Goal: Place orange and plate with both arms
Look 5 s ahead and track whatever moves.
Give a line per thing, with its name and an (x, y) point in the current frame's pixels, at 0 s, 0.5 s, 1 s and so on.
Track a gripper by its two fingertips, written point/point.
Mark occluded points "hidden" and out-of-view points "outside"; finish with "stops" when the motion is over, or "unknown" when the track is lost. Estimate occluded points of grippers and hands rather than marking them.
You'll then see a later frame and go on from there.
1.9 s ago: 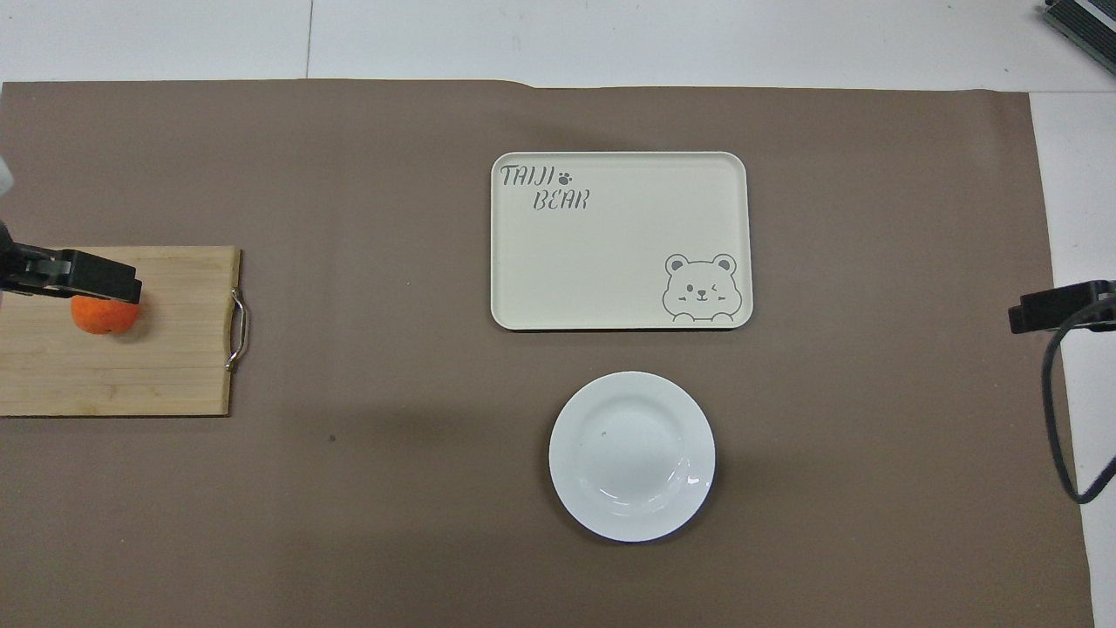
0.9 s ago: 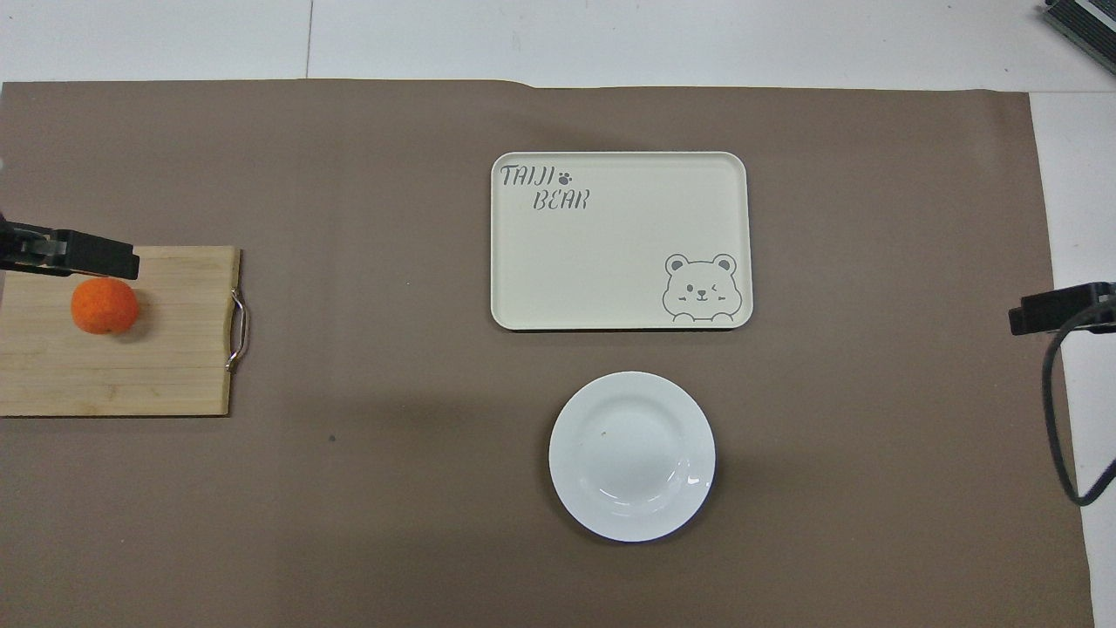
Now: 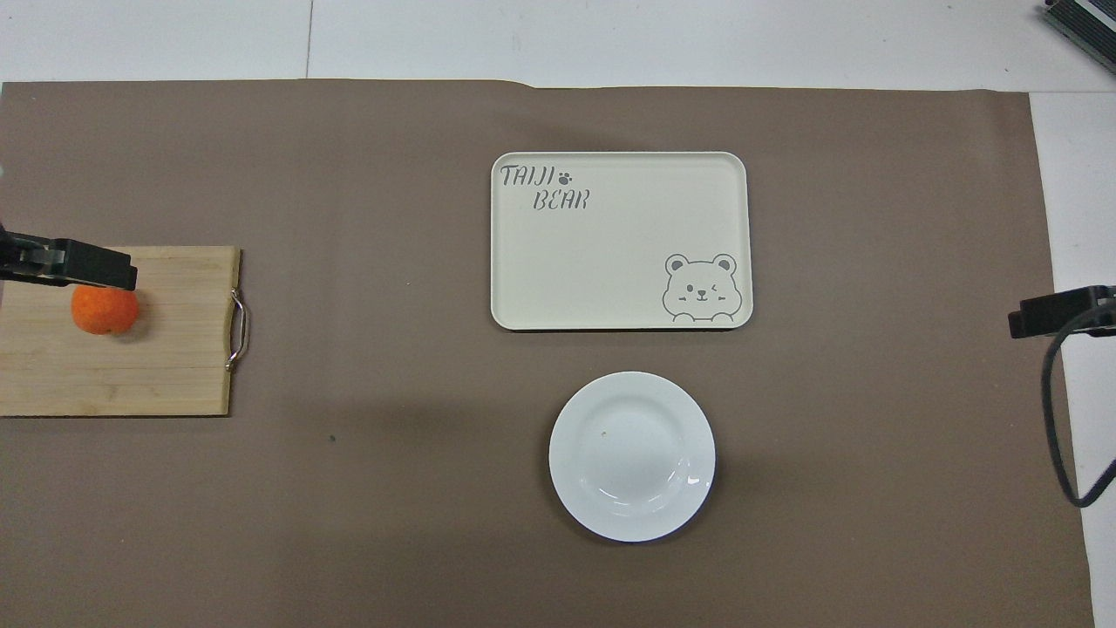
orange: (105, 307) (105, 307) (105, 307) (105, 307) (105, 307) (105, 307) (107, 307) (114, 305) (117, 301) (123, 281) (240, 273)
robot's left gripper: (123, 276)/(22, 269) (124, 282)/(23, 275) (124, 289)/(23, 283) (93, 285)/outside (79, 266)/outside (105, 288)/(33, 305) (133, 285)/(68, 305) (147, 299)/(83, 318) (143, 301)/(92, 315) (142, 280)/(88, 292) (270, 274)/(211, 282)

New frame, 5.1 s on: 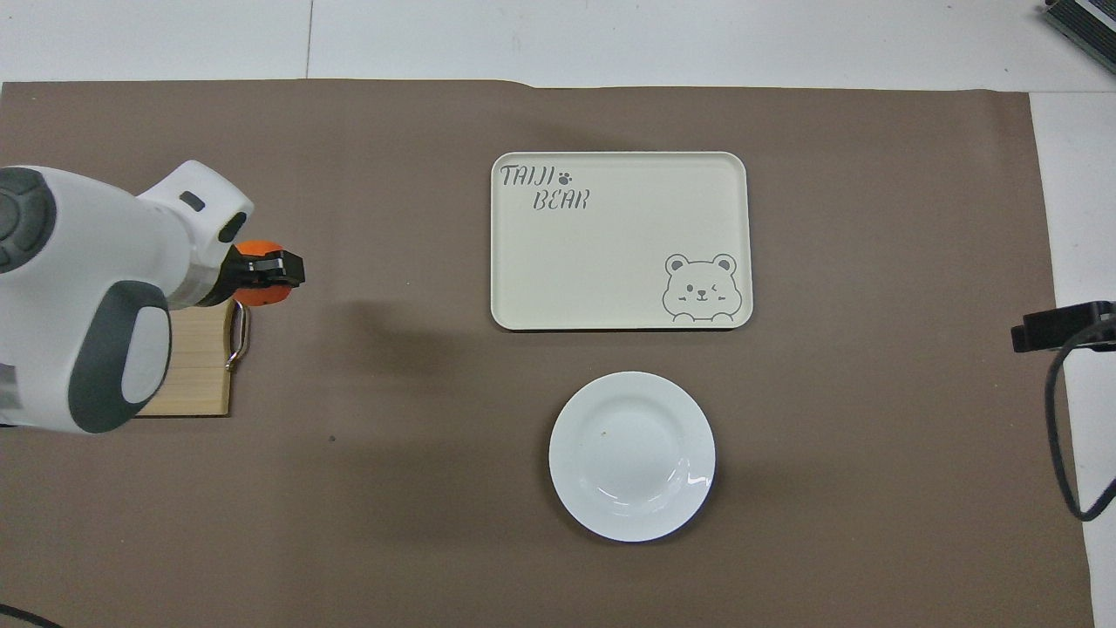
orange: (260, 272) (431, 312) hidden hidden hidden hidden hidden (650, 492) stops
robot's left gripper: (296, 276)/(238, 284) (460, 315)/(401, 320) (568, 344)/(512, 343) (635, 389)/(581, 386) (667, 451)/(614, 445) (662, 458)/(610, 452) (662, 460)/(606, 454) (671, 442)/(603, 436) (572, 337)/(500, 336) (362, 304)/(289, 290) (239, 305)/(153, 286)
robot's right gripper: outside/(1024, 339) (1113, 340)/(1012, 342) (1112, 336)/(1013, 344) (1067, 353)/(978, 360) (963, 360)/(891, 363) (893, 376)/(833, 377) (851, 391)/(794, 392) (810, 402)/(758, 401) (778, 413)/(730, 412) (747, 437)/(699, 434) (736, 467)/(689, 466)

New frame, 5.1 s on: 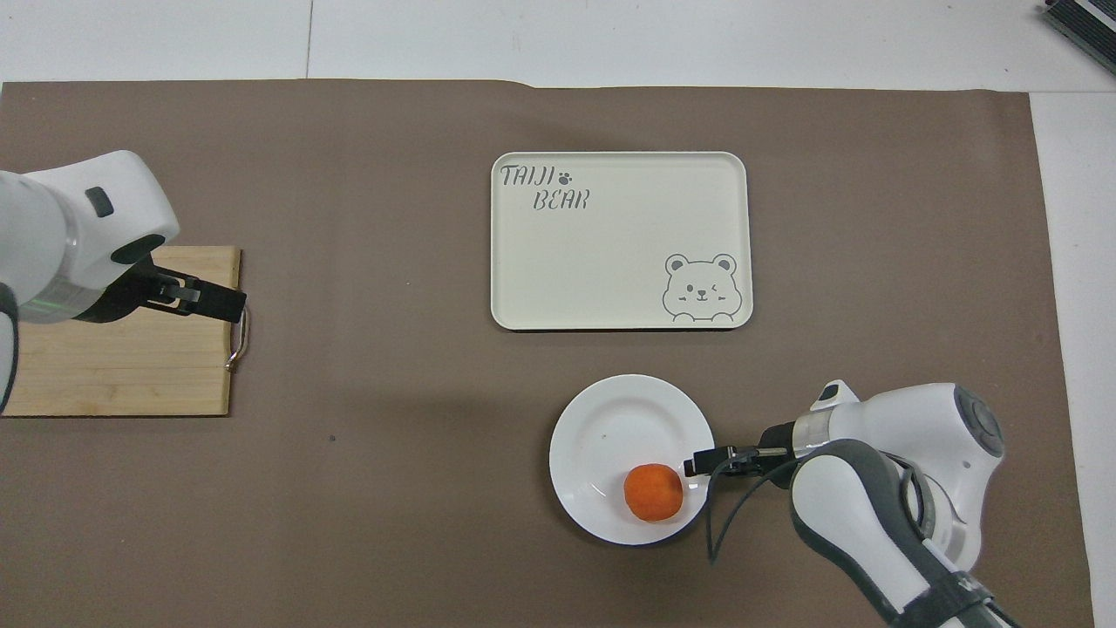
orange: (652, 492) (652, 492) (657, 488) (650, 478) (572, 457) (598, 372) (577, 333) (628, 244) (643, 194) (616, 206) (611, 217)
white round plate: (631, 459) (631, 459) (631, 459) (624, 452) (610, 438) (623, 408) (619, 356) (648, 282) (650, 230) (624, 242) (619, 250)
robot's left gripper: (228, 306)/(137, 287) (198, 301)/(102, 283) (186, 297)/(90, 281) (152, 292)/(54, 281) (82, 293)/outside (70, 293)/outside (68, 302)/outside (73, 305)/outside (69, 304)/outside (76, 295)/outside (81, 287)/outside
robot's right gripper: (735, 470)/(688, 468) (730, 479)/(686, 476) (704, 481)/(689, 480) (696, 467)/(689, 466) (681, 441)/(679, 441) (696, 414)/(694, 413) (693, 371)/(691, 370) (724, 297)/(723, 296) (716, 248)/(715, 247) (688, 261)/(687, 260) (683, 265)/(682, 264)

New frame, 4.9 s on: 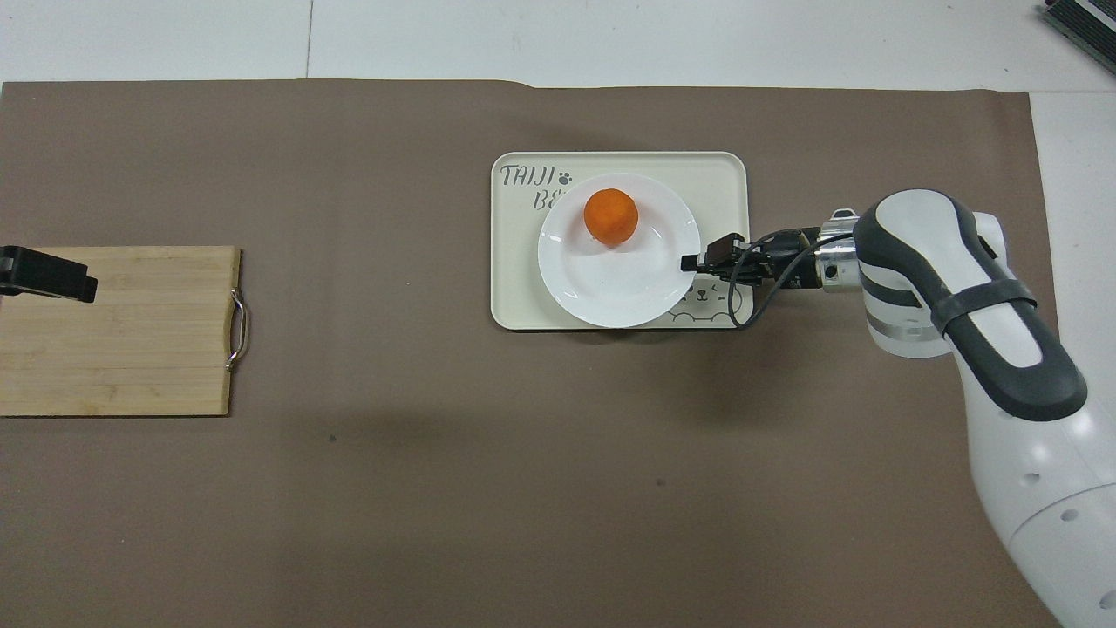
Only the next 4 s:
robot's right gripper: (684, 265)/(683, 264) (683, 270)/(682, 269) (704, 275)/(684, 261) (768, 259)/(726, 247) (869, 254)/(806, 247) (939, 290)/(868, 268) (1043, 325)/(959, 308) outside/(1031, 295) outside/(1022, 310)

